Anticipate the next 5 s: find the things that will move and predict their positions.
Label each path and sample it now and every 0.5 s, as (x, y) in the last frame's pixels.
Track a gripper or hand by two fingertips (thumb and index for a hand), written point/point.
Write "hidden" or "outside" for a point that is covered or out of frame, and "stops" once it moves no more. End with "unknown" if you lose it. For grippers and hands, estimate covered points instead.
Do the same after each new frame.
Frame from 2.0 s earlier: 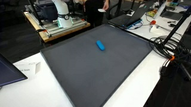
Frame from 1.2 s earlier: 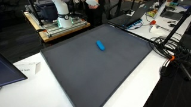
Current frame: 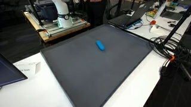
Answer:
white dough scraper: hidden hidden hidden hidden (99, 5) (101, 9) (104, 13) (107, 16) (109, 22) (112, 27) (113, 32)
human hand: (93, 0)/(90, 1) (95, 6)/(92, 6) (97, 11)/(93, 10) (104, 8)/(101, 8) (111, 3)/(110, 4) (112, 3)/(111, 5) (113, 3)/(112, 5) (114, 3)/(113, 5) outside outside outside
gripper: outside outside outside outside (98, 2)/(98, 2) (102, 6)/(102, 6) (102, 7)/(102, 7) (107, 14)/(107, 14) (112, 19)/(112, 19) (115, 24)/(115, 23) (113, 30)/(114, 30)

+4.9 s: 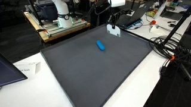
white dough scraper: (113, 31) (113, 34) (112, 38) (111, 41) (111, 44) (112, 45) (110, 42) (108, 38) (107, 36) (108, 37) (108, 38)
gripper: (113, 29)/(114, 28) (113, 32)/(113, 31) (112, 33)/(113, 32) (111, 39)/(111, 39) (110, 42)/(111, 42) (111, 43)/(111, 43) (109, 40)/(109, 40) (107, 36)/(107, 35) (107, 33)/(107, 33) (107, 34)/(107, 34) (108, 35)/(108, 34)

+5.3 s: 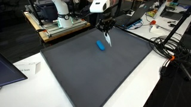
white dough scraper: (107, 39) (102, 40) (97, 41) (94, 39) (93, 38) (93, 39) (94, 41) (94, 42) (93, 42) (92, 42) (90, 42)
gripper: (106, 36)/(107, 36) (101, 37)/(101, 37) (96, 37)/(97, 37) (93, 36)/(94, 36) (92, 34)/(93, 34) (93, 36)/(94, 36) (94, 38)/(95, 38) (94, 40)/(94, 40) (94, 40)/(94, 40) (93, 40)/(93, 40) (92, 41)/(92, 41)

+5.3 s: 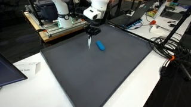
white dough scraper: (90, 42) (92, 37) (97, 34) (101, 34) (102, 35) (102, 36) (102, 37) (103, 37) (103, 35) (103, 34) (103, 33)
gripper: (89, 39)/(90, 39) (91, 34)/(91, 34) (95, 32)/(96, 32) (98, 31)/(99, 31) (99, 33)/(99, 33) (99, 35)/(99, 35) (99, 37)/(99, 36) (99, 36)/(99, 36) (100, 34)/(100, 34) stops

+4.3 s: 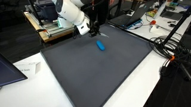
white dough scraper: (103, 35) (103, 33) (102, 32) (102, 30) (101, 26) (102, 24) (103, 25) (102, 30) (103, 36) (103, 41) (103, 43)
gripper: (99, 34)/(100, 34) (99, 34)/(99, 34) (100, 33)/(100, 33) (100, 28)/(100, 28) (100, 24)/(100, 24) (104, 21)/(104, 20) (105, 22)/(105, 22) (104, 29)/(104, 29) (105, 35)/(105, 35) (105, 39)/(105, 39) (105, 42)/(105, 41)

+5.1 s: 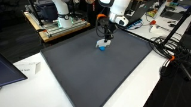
white dough scraper: (103, 43) (103, 44) (103, 45) (103, 46) (103, 45) (103, 45) (102, 45) (101, 46) (101, 46) (103, 41) (104, 34)
small blue dough piece: (102, 48) (102, 49) (102, 49) (102, 49) (102, 49) (102, 49) (102, 49) (101, 51) (101, 53) stops
gripper: (105, 42)/(105, 42) (105, 43)/(105, 43) (105, 44)/(105, 44) (105, 46)/(105, 46) (105, 46)/(105, 45) (105, 45)/(105, 45) (104, 44)/(104, 44) (103, 45)/(103, 45) (102, 46)/(102, 45) (105, 40)/(105, 40) (105, 32)/(105, 32)

